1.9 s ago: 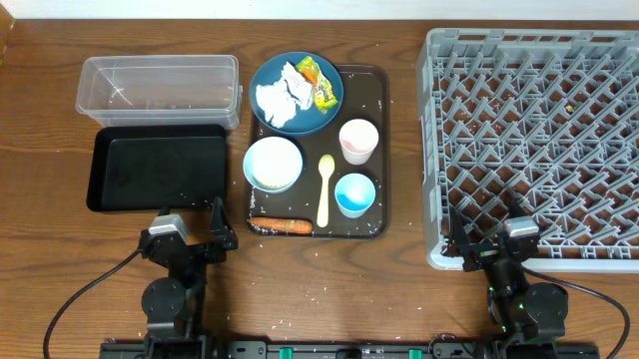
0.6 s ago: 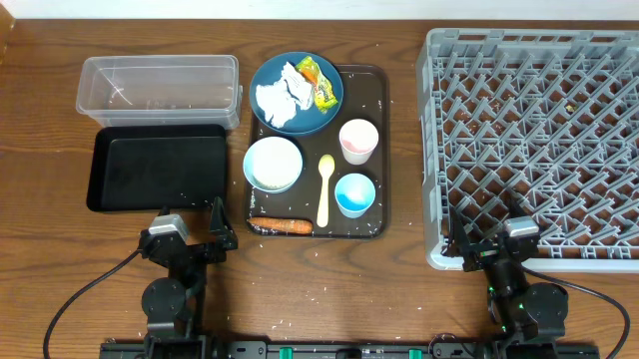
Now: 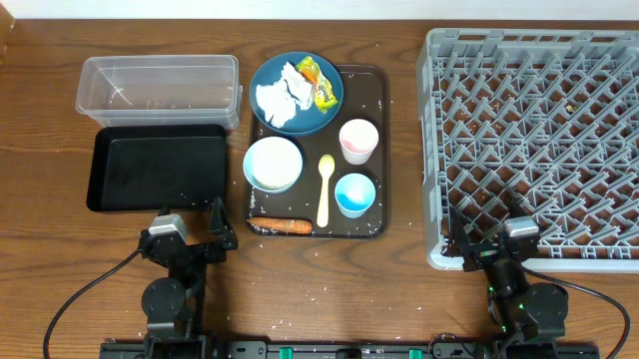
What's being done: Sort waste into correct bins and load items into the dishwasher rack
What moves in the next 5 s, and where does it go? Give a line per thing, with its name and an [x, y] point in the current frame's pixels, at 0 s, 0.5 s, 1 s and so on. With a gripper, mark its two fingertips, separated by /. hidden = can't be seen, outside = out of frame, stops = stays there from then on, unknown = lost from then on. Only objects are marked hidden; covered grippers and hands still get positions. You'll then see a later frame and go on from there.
yellow snack wrapper: [318, 84] [318, 84] [318, 84] [318, 84] [318, 84] [318, 84] [318, 84] [318, 84] [318, 84] [318, 86] [305, 95]
robot's left gripper: [169, 209]/[218, 200] [169, 209]/[218, 200] [169, 209]/[218, 200] [168, 208]/[217, 200] [152, 190]/[206, 182] [169, 102]/[227, 93] [271, 51]/[320, 49] [275, 88]/[314, 70] [277, 98]/[309, 81] [296, 93]/[297, 93] [260, 45]/[261, 44]
robot's right gripper: [452, 209]/[506, 199] [452, 209]/[506, 199] [453, 208]/[507, 198] [457, 202]/[514, 191] [456, 192]/[517, 169] [440, 132]/[495, 106] [433, 130]/[483, 108] [437, 133]/[489, 114] [435, 132]/[485, 115] [434, 131]/[484, 114] [431, 131]/[480, 113]

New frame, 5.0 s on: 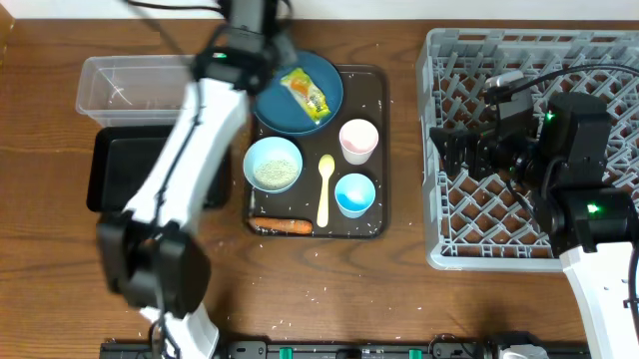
yellow snack wrapper: [305, 95] [301, 96] [301, 97] [301, 97] [301, 97] [286, 87] [262, 71] [216, 85] [185, 99] hidden [185, 99]
robot's left gripper: [260, 45]/[261, 44] [182, 71]/[185, 69] [169, 76]/[205, 69] [255, 66]/[290, 63] [284, 105]/[316, 92] [298, 103]/[299, 103] [260, 66]/[261, 65] [169, 84]/[177, 78] [168, 94]/[192, 77] [234, 134]/[264, 123] [296, 180]/[326, 179]
robot's right gripper: [431, 131]/[480, 113] [428, 132]/[477, 113] [427, 133]/[475, 114] [426, 133]/[474, 113] [426, 135]/[473, 116] [426, 136]/[473, 116] [424, 138]/[470, 118] [422, 139]/[468, 119] [421, 136]/[466, 115] [418, 140]/[461, 118] [420, 148]/[464, 130]

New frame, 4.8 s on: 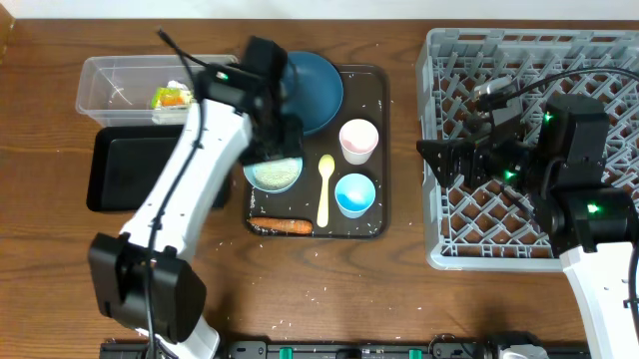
light blue cup: [354, 194] [352, 194] [349, 194] [345, 159] [342, 135] [339, 133] [355, 141] [409, 161] [463, 181] [470, 186] [465, 188]
robot's left gripper: [271, 162]/[301, 157] [321, 188]/[349, 189] [333, 196]/[334, 196] [325, 157]/[326, 156] [333, 142]/[334, 142] [331, 141]/[332, 140] [326, 144]/[334, 135] [292, 143]/[308, 133] [277, 146]/[296, 140] [277, 146]/[298, 141] [294, 134]/[318, 130]
robot's right gripper: [418, 144]/[461, 124] [423, 154]/[467, 137] [424, 157]/[469, 142] [399, 150]/[438, 132] [356, 151]/[374, 120] [346, 151]/[353, 128] [361, 137]/[372, 120] [461, 130]/[489, 133] [467, 172]/[497, 177] [460, 179]/[491, 183] [449, 173]/[500, 179]

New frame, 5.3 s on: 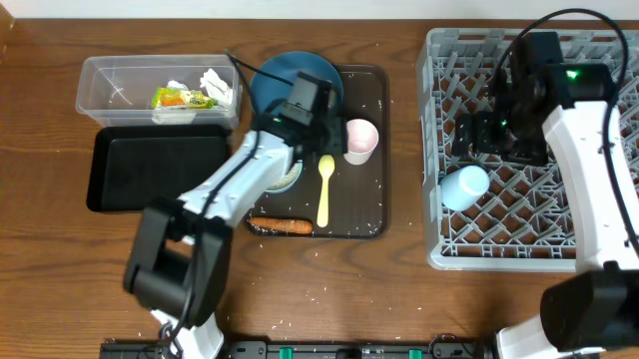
pink cup: [358, 141] [357, 141] [346, 110] [349, 115] [403, 128] [468, 142] [529, 171] [533, 180] [523, 187] stops
robot's left gripper: [323, 137]/[347, 135] [341, 141]/[342, 141] [332, 107]/[333, 106] [341, 120]/[341, 120] [340, 124]/[344, 119] [311, 126]/[325, 117] [292, 141]/[310, 136] [286, 150]/[305, 145] [285, 152]/[304, 147] [279, 146]/[300, 140] [275, 169]/[300, 166]
robot's right gripper: [454, 150]/[507, 157] [455, 146]/[507, 153] [399, 121]/[429, 106] [351, 144]/[355, 108] [351, 135]/[355, 113] [475, 116]/[504, 117] [519, 170]/[549, 180] [520, 177]/[548, 187] [505, 181]/[552, 197] [493, 113]/[542, 123] [408, 97]/[456, 92]

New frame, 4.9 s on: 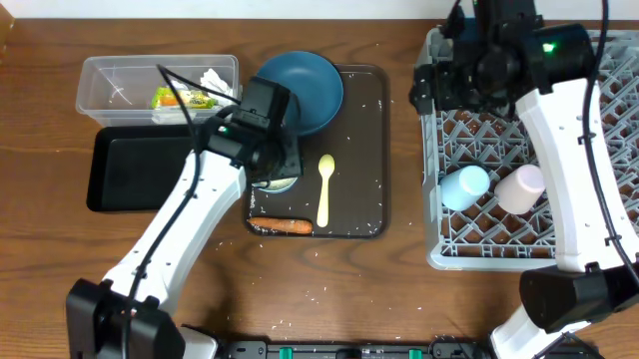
light blue bowl: [273, 165] [273, 165] [273, 165] hidden [273, 165] [244, 160] [216, 155] [188, 151] [190, 143] [175, 139] [179, 143]
white rice: [275, 172] hidden hidden hidden hidden hidden hidden [183, 161] [184, 178] [174, 179] [175, 178]
robot's left gripper: [273, 166]/[297, 162] [281, 174]/[309, 173] [280, 170]/[309, 175] [280, 176]/[308, 185] [291, 179]/[303, 184] [294, 183]/[295, 184] [259, 145]/[260, 145] [197, 135]/[198, 135] [180, 127]/[180, 126] [158, 124]/[157, 123] [159, 126]/[158, 125]
robot's right gripper: [411, 97]/[459, 93] [408, 99]/[457, 94] [408, 103]/[460, 97] [409, 106]/[461, 100] [410, 108]/[461, 101] [410, 110]/[462, 104] [410, 111]/[462, 104] stops

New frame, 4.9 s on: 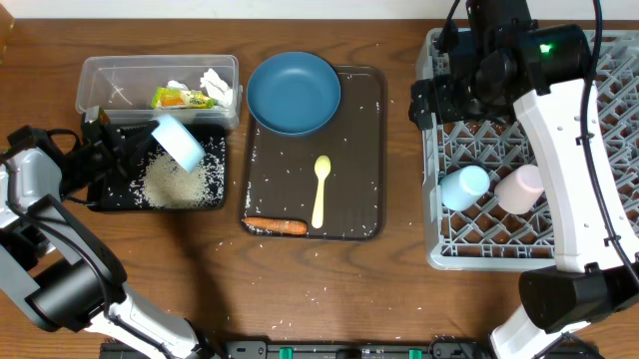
light blue bowl: [178, 143] [183, 144] [188, 145] [205, 148] [255, 160] [277, 169] [282, 168] [290, 174] stops
robot's left gripper: [158, 125]/[157, 124] [158, 126]/[157, 125] [170, 136]/[169, 135] [183, 127]/[183, 126] [284, 158]/[285, 158] [303, 167]/[304, 167] [277, 173]/[297, 171] [199, 135]/[226, 120] [193, 144]/[220, 129] [186, 147]/[224, 126] [183, 149]/[227, 125]
robot's right gripper: [411, 115]/[463, 107] [412, 117]/[464, 108] [413, 117]/[464, 109] [412, 117]/[464, 109] [405, 108]/[456, 100] [398, 103]/[448, 94] [395, 92]/[445, 82] [331, 115]/[367, 106] [315, 159]/[337, 153] [310, 165]/[317, 163] [319, 170]/[319, 170]

